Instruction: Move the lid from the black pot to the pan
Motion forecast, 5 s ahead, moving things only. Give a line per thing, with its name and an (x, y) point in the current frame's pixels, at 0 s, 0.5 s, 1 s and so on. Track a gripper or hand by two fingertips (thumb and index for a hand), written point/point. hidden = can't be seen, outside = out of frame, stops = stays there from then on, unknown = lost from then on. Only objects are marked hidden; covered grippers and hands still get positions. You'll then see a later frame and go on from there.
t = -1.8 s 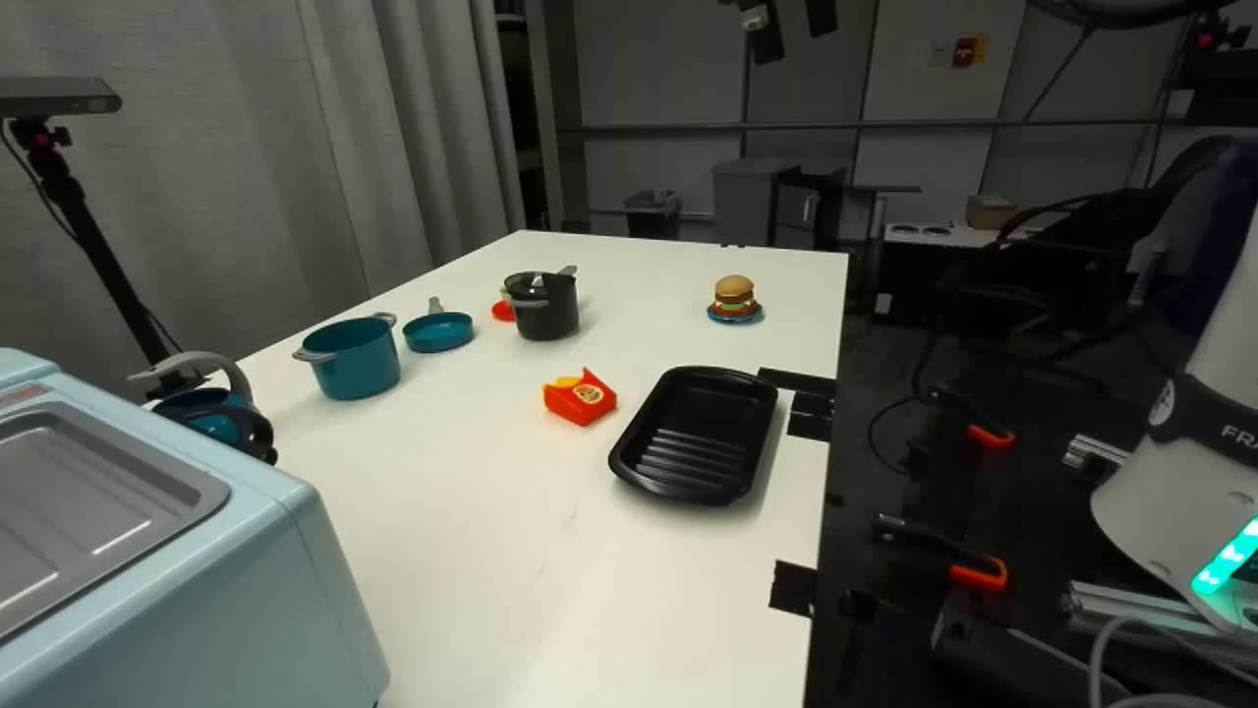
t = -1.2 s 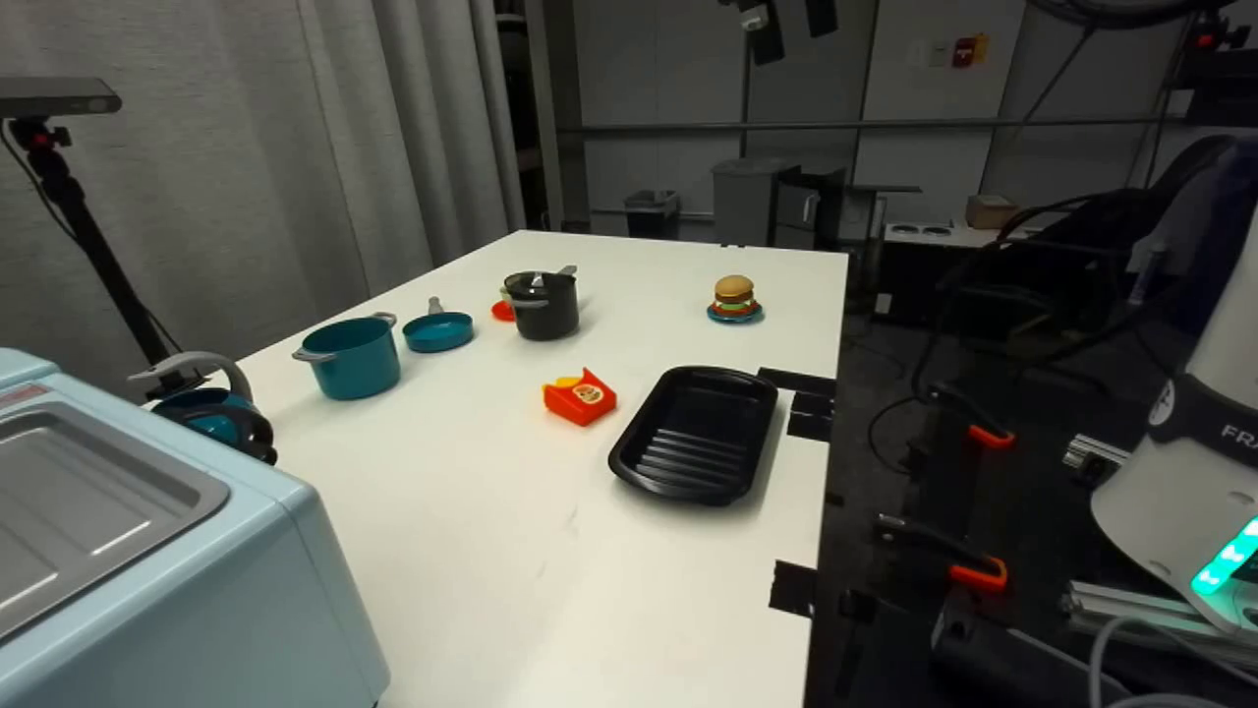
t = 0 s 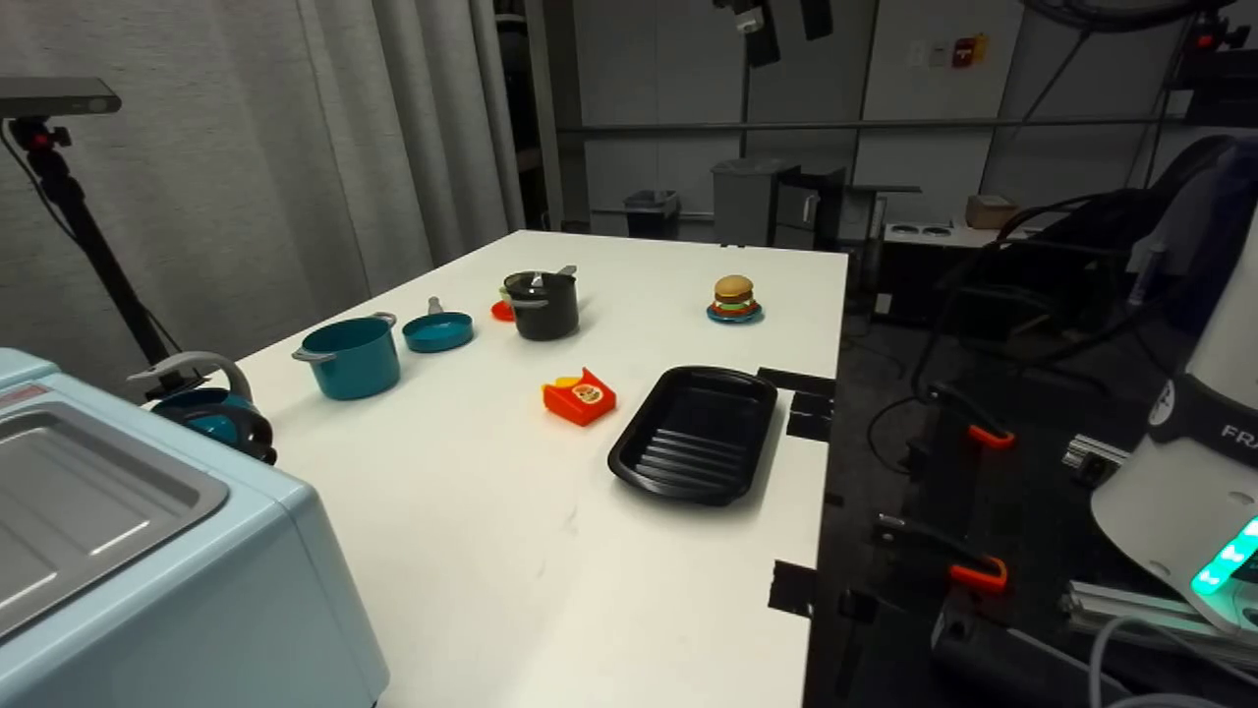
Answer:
gripper: (816, 35)/(766, 62) (757, 34)/(702, 58) (737, 64)/(679, 87) (673, 125)/(611, 145) (606, 160)/(541, 174) (567, 186)/(504, 195) (543, 200)/(477, 205) (548, 201)/(483, 207) (549, 225)/(491, 231) (537, 262)/(480, 267) (541, 276)/(485, 283)

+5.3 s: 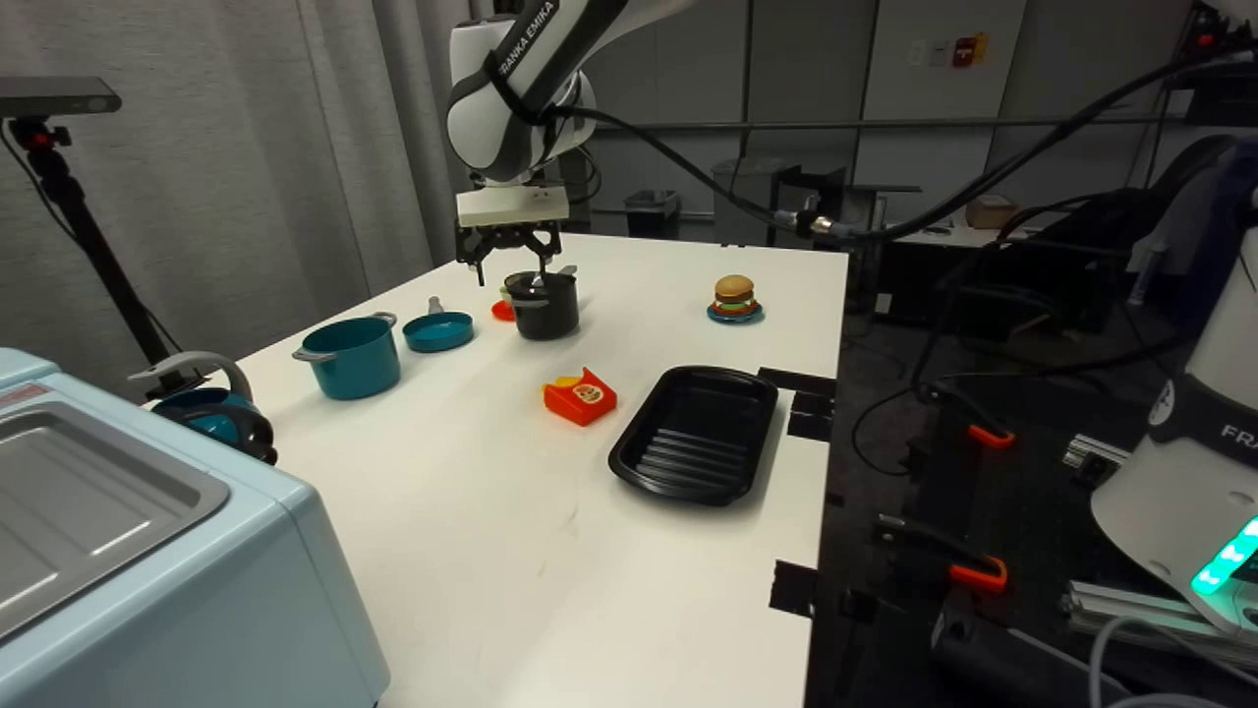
glass lid with grey knob: (539, 283) (539, 283) (539, 283) (539, 283) (538, 283) (534, 278) (516, 264) (492, 249) (476, 244) stops
gripper: (541, 275)/(486, 281) (541, 275)/(486, 281) (557, 264)/(505, 269) (563, 268)/(512, 272) (552, 275)/(523, 277) (541, 273)/(533, 274) (523, 256)/(515, 257) (495, 236)/(487, 236) (480, 233)/(471, 232) stops

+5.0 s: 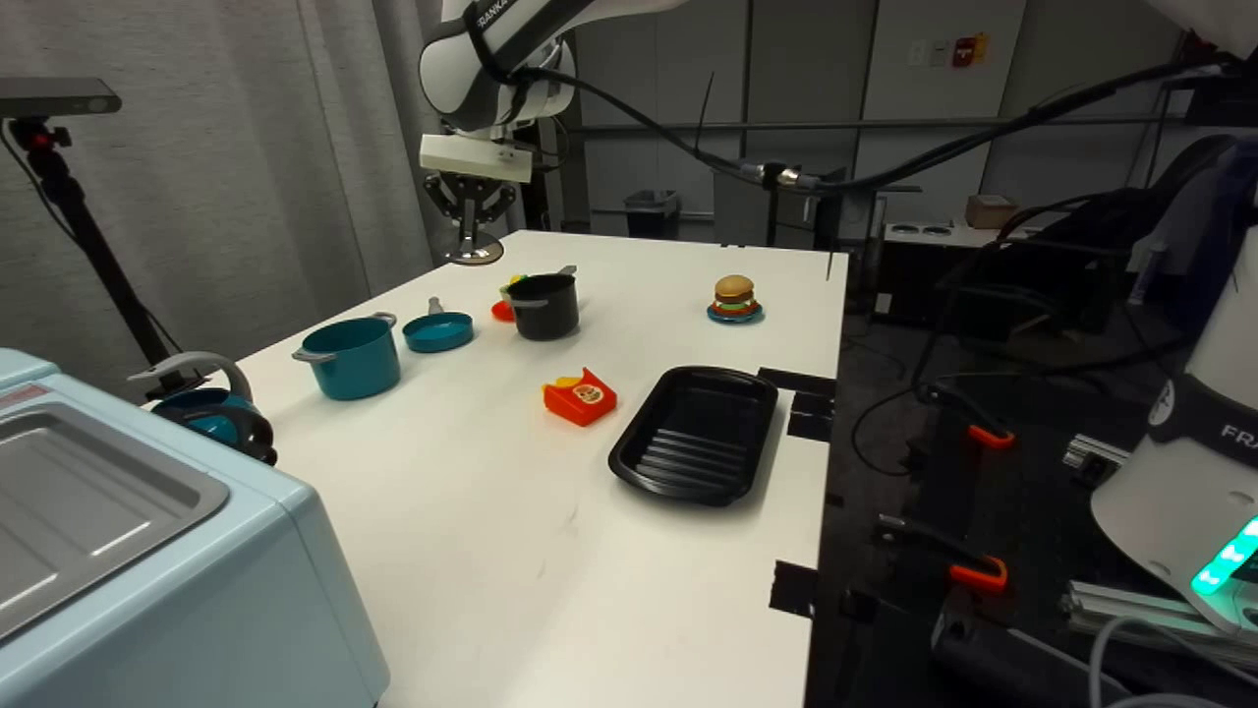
glass lid with grey knob: (470, 248) (457, 253) (442, 265) (439, 278) (444, 288) (444, 294) (446, 302) (448, 311) (447, 312) (450, 319) (457, 324)
operator's hand: outside outside outside (1255, 152)/(1237, 158) (1242, 161)/(1212, 171) (1228, 173)/(1194, 185) (1217, 177)/(1174, 191) (1206, 181)/(1155, 197) (1194, 184)/(1141, 197) (1191, 188)/(1134, 190) (1205, 178)/(1145, 180)
gripper: (474, 238)/(466, 237) (465, 240)/(456, 239) (451, 257)/(442, 256) (445, 268)/(437, 267) (453, 279)/(445, 278) (451, 285)/(442, 284) (450, 303)/(442, 303) (456, 303)/(448, 303) (458, 303)/(450, 303) (453, 302)/(443, 301) (474, 297)/(434, 295)

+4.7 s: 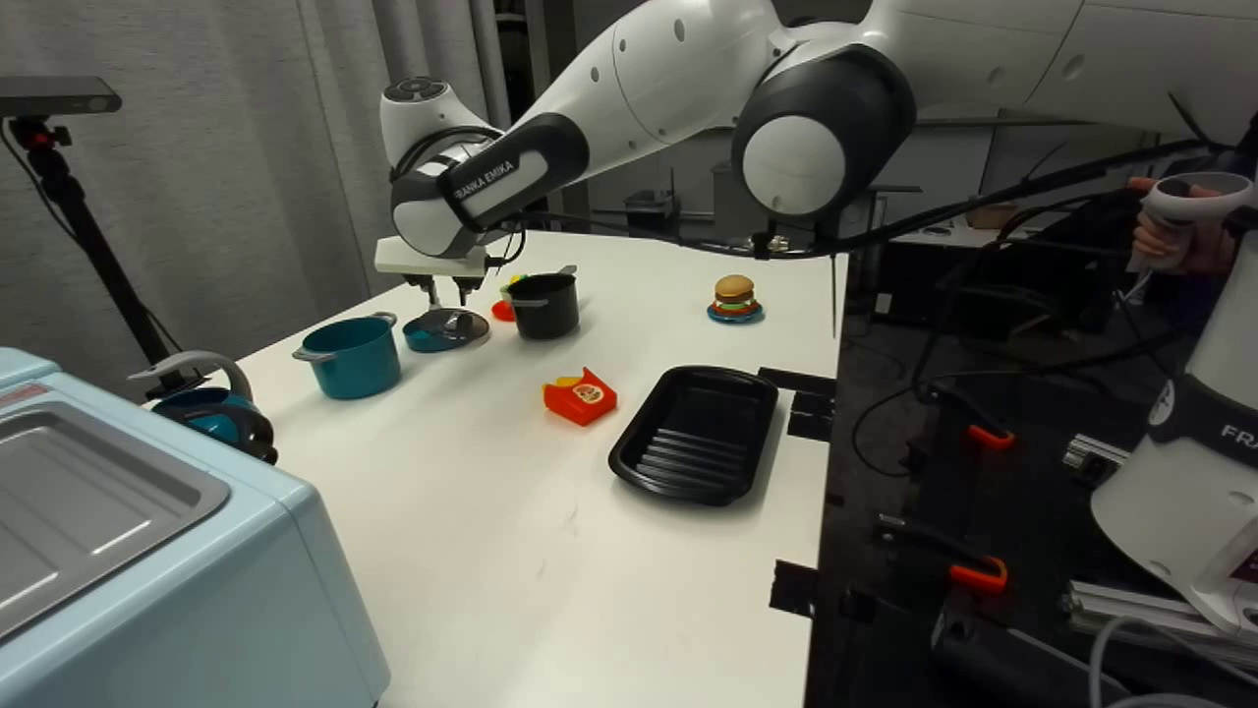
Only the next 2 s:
operator's hand: (1195, 191)/(1134, 183) (1215, 169)/(1158, 177) (1254, 163)/(1221, 169) outside outside
gripper: (463, 299)/(437, 298) (482, 294)/(428, 291) (481, 285)/(427, 282) stops

